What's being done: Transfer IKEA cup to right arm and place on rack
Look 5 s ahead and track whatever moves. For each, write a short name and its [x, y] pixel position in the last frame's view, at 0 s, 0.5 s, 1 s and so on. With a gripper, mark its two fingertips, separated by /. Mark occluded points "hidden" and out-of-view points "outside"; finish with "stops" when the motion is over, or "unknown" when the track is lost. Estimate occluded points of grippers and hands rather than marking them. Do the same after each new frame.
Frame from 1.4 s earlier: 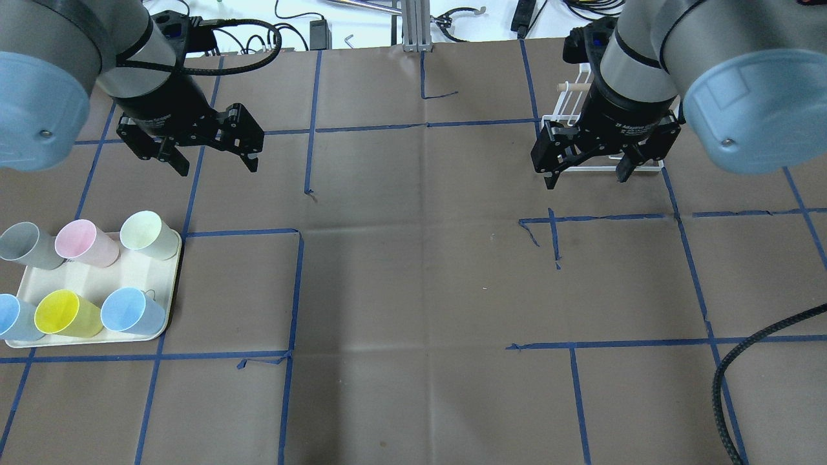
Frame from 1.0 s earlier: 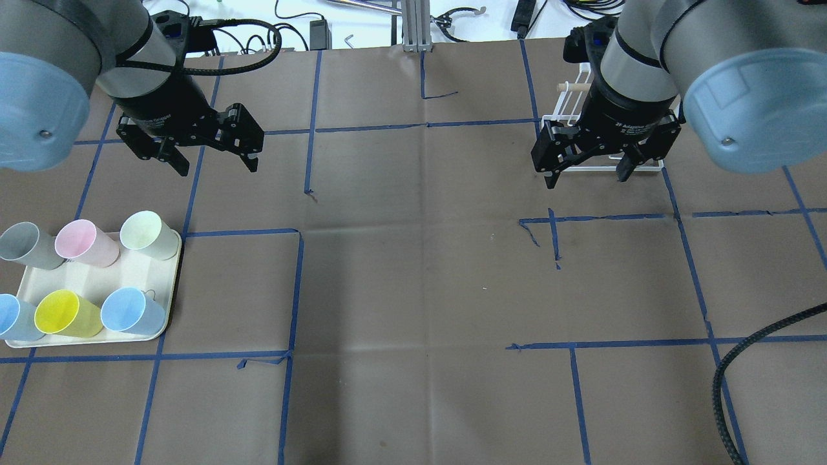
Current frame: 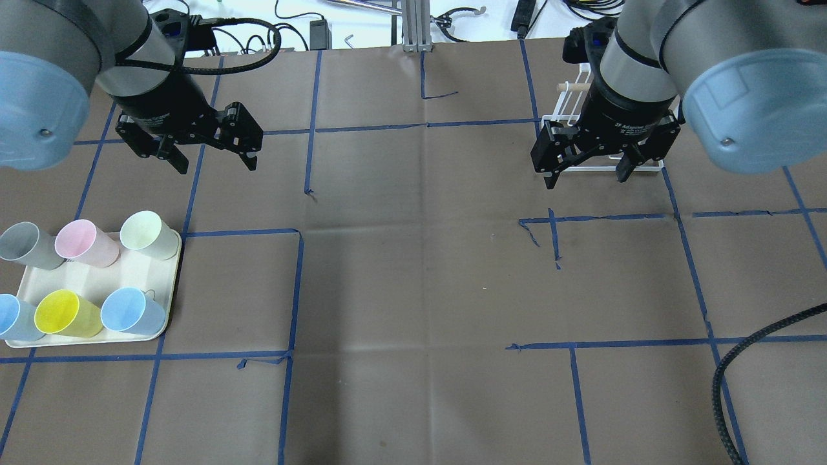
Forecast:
white cup: [150, 235] [150, 235] [150, 235] [150, 235] [150, 235] [149, 235] [148, 236] [147, 236] [141, 231] [115, 204] [133, 152]
robot's left gripper: [186, 167]/[249, 164] [149, 163]/[211, 162] [66, 169]/[126, 168] [72, 176]/[127, 177] [107, 203]/[155, 204] [132, 229]/[178, 230] [142, 239]/[184, 240] [148, 238]/[175, 238] [148, 220]/[149, 220] [121, 189]/[122, 189] [143, 135]/[144, 135]
robot's right gripper: [549, 184]/[614, 179] [546, 183]/[611, 178] [537, 161]/[601, 156] [508, 125]/[566, 124] [473, 109]/[525, 122] [455, 108]/[500, 136] [443, 109]/[483, 145] [444, 115]/[476, 155] stops

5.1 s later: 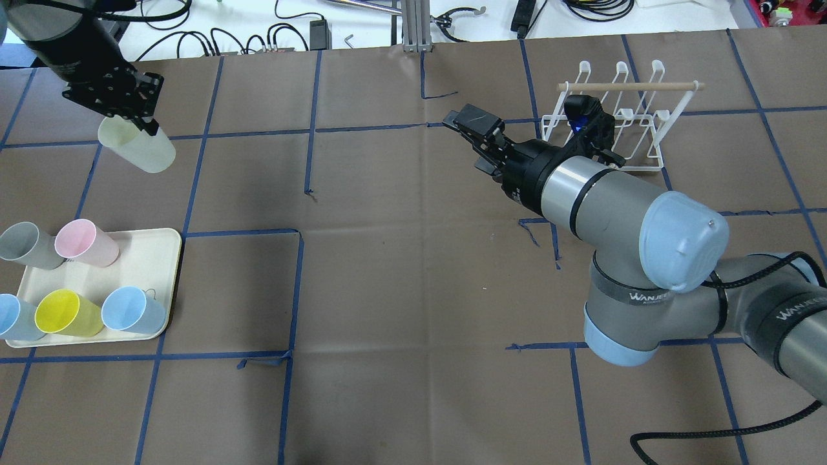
white cup: [137, 145] [195, 115] [253, 84] [322, 68] [363, 91] [385, 126] [392, 138] stops
robot's left gripper: [151, 132]/[152, 131] [218, 117]/[220, 117] [272, 73]/[273, 73] [328, 70]/[329, 70] [371, 116]/[372, 117] [386, 147]/[387, 147] [392, 161]/[393, 161] stops
robot's right gripper: [448, 118]/[476, 159] [452, 111]/[476, 155] [463, 104]/[483, 152] [478, 96]/[487, 150] [479, 96]/[483, 153] [469, 101]/[467, 161] [447, 117]/[449, 176] [428, 127]/[433, 186] [416, 118]/[423, 178] [399, 102]/[407, 162] [396, 105]/[403, 156]

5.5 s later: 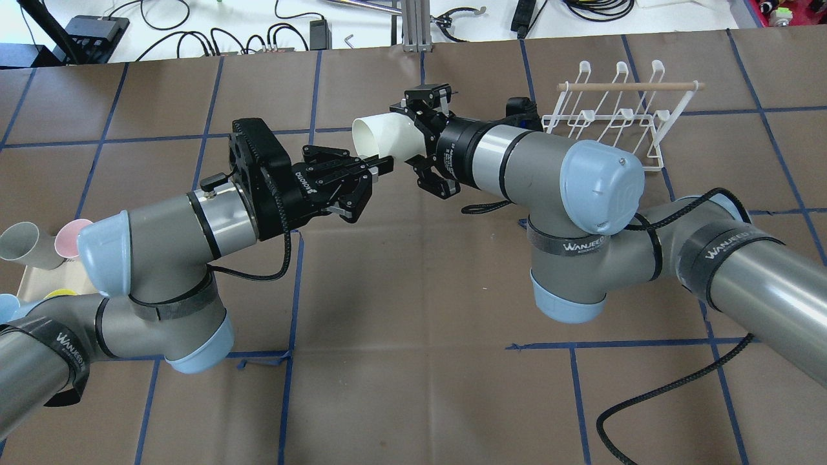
white cup: [390, 137] [389, 140] [395, 127] [430, 85] [489, 50] [554, 33] [587, 23] [587, 26] [585, 33] [580, 60] [576, 81]
robot's left gripper: [391, 158]/[394, 160] [375, 146]/[399, 169] [339, 130]/[376, 160] [282, 100]/[319, 118] [244, 69]/[283, 67] [229, 88]/[274, 74] [218, 123]/[273, 108] [187, 136]/[251, 127] [175, 139]/[242, 132] [129, 182]/[196, 182] [61, 240]/[123, 239]
robot's right gripper: [394, 110]/[400, 153] [394, 110]/[400, 153] [397, 102]/[403, 145] [435, 50]/[442, 92] [490, 11]/[509, 44] outside/[591, 12] outside outside [576, 12]/[610, 15] [572, 31]/[606, 34] [567, 34]/[613, 38]

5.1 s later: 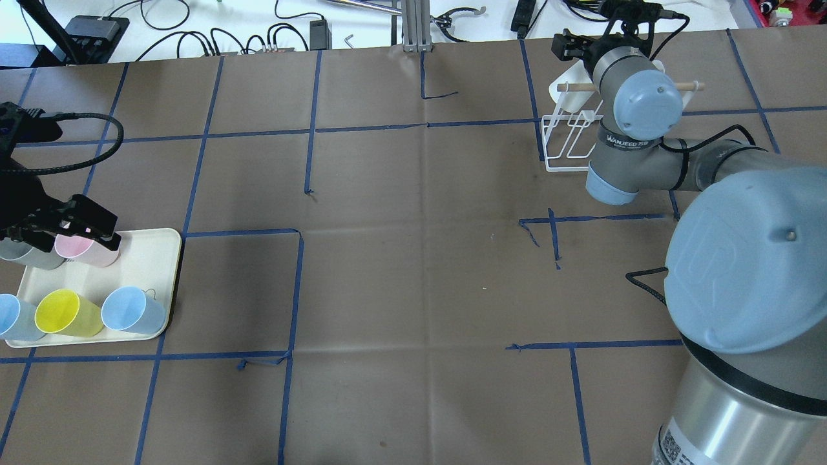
light blue cup: [133, 311] [133, 311] [133, 311] [133, 311] [133, 311] [131, 313] [120, 283] [102, 221] [125, 165] [222, 107] [295, 43]
robot's left gripper: [56, 245]/[118, 243] [68, 270]/[126, 267] [106, 295]/[159, 291] [112, 308]/[162, 301] [114, 312]/[161, 305] [135, 312]/[149, 310] [136, 296]/[137, 296] [111, 211]/[113, 211] [147, 140]/[148, 140] [234, 102]/[235, 102] [303, 39]/[304, 39]
robot's right gripper: [567, 34]/[614, 38] [569, 14]/[619, 18] outside outside/[571, 5] [485, 11]/[531, 44] [484, 28]/[505, 82] [490, 42]/[501, 99] [491, 40]/[502, 98] [491, 40]/[502, 98] [491, 42]/[501, 99] [492, 45]/[497, 105]

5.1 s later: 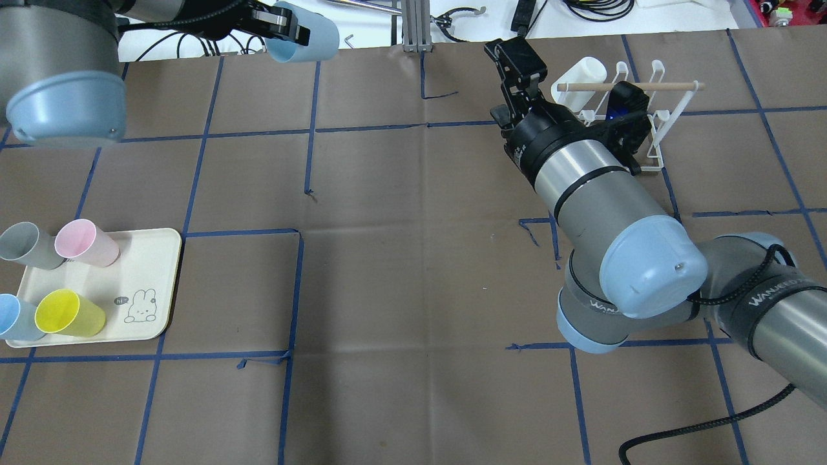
light blue cup: [304, 35] [355, 55] [389, 105] [398, 120] [398, 120] [398, 120] [398, 120] [397, 119] [397, 120] [394, 123] [388, 125]
robot's left gripper: [310, 37]/[311, 37] [361, 73]/[362, 74] [388, 135]/[389, 135] [394, 143]/[394, 144] [394, 144]/[394, 144] [394, 144]/[394, 144] [394, 143]/[394, 144] [394, 143]/[394, 144] [393, 142]/[394, 143] [387, 134]/[399, 147] [366, 121]/[394, 151]
robot's right gripper: [493, 46]/[496, 106] [490, 51]/[488, 113] [466, 80]/[465, 140] [448, 103]/[449, 162] [433, 103]/[436, 163] [419, 92]/[423, 152] [407, 84]/[412, 144] [405, 84]/[410, 141] [404, 93]/[408, 136] [398, 97]/[403, 139] [394, 96]/[399, 139]

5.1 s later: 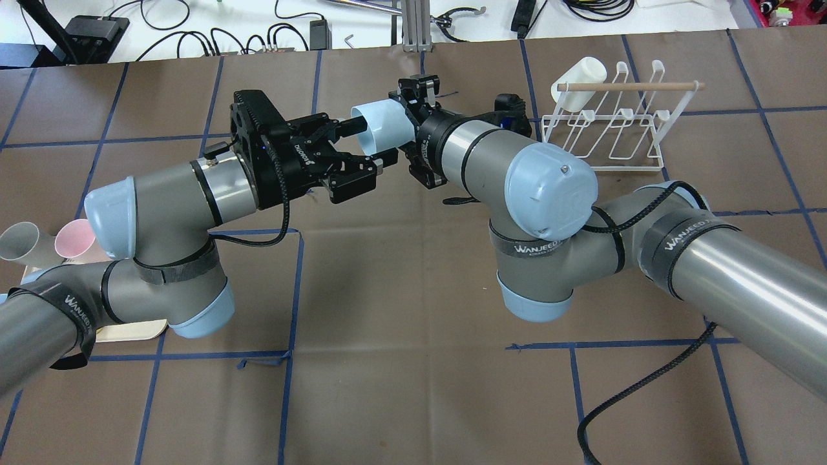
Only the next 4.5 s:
light blue cup: [388, 125] [432, 93] [476, 61] [545, 48] [613, 38] [633, 36] [650, 35] [665, 34] [663, 44] [653, 74]
robot's left gripper: [361, 119]/[391, 149] [290, 92]/[323, 111] [232, 69]/[274, 66] [215, 104]/[269, 97] [189, 152]/[251, 146] [181, 157]/[245, 151] [179, 157]/[244, 150] [191, 159]/[255, 153] stops
robot's right gripper: [394, 96]/[399, 139] [417, 81]/[420, 124] [485, 29]/[492, 71] [565, 9]/[589, 38] outside/[660, 13] outside [658, 0]/[696, 4] [654, 12]/[690, 16] [647, 30]/[683, 34] [647, 34]/[687, 36]

